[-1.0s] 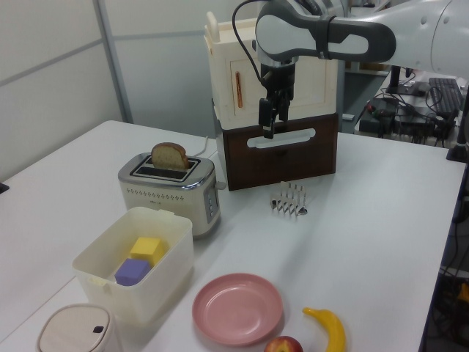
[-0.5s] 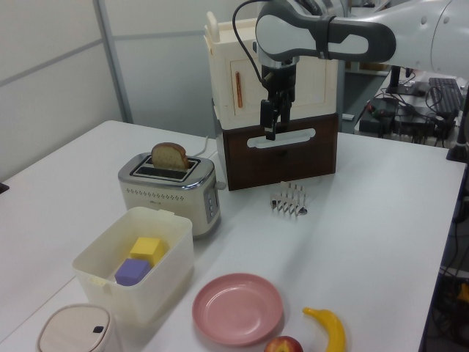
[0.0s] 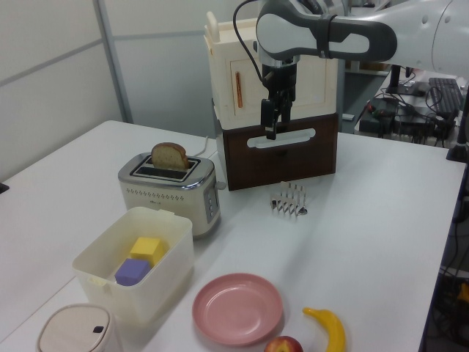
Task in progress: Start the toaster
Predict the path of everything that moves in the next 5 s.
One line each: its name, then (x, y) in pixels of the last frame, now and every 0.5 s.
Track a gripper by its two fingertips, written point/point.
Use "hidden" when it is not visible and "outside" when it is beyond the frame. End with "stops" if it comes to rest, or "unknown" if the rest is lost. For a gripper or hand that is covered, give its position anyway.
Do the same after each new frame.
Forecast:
slice of bread: (170, 162) (170, 162) (170, 162) (170, 162) (170, 162) (170, 162) (170, 162) (170, 162) (170, 162) (170, 162) (172, 172)
gray toaster lever: (221, 186) (221, 186) (221, 186) (221, 186) (221, 186) (221, 186) (221, 186) (221, 186) (221, 186) (221, 186) (222, 196)
gripper: (285, 122)/(272, 138) (284, 123)/(271, 140) (283, 125)/(270, 141) (283, 125)/(270, 141) (281, 130)/(273, 142) (276, 140)/(276, 140) (263, 141)/(263, 141) (241, 148)/(241, 148) (225, 170)/(225, 170) (222, 182)/(221, 182) (222, 192)/(222, 192)

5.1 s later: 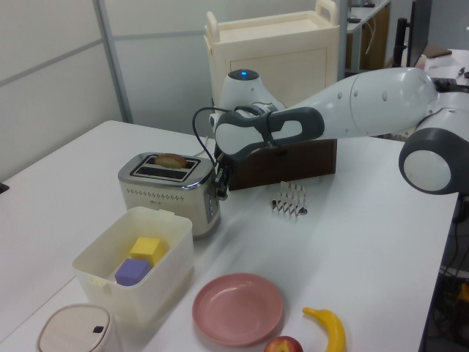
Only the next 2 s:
slice of bread: (172, 173) (173, 177) (170, 162) stops
gray toaster lever: (222, 197) (223, 201) (221, 186) stops
gripper: (222, 193)/(222, 193) (222, 198)/(222, 198) (222, 162)/(220, 165) (249, 138)/(240, 149) (269, 131)/(256, 148)

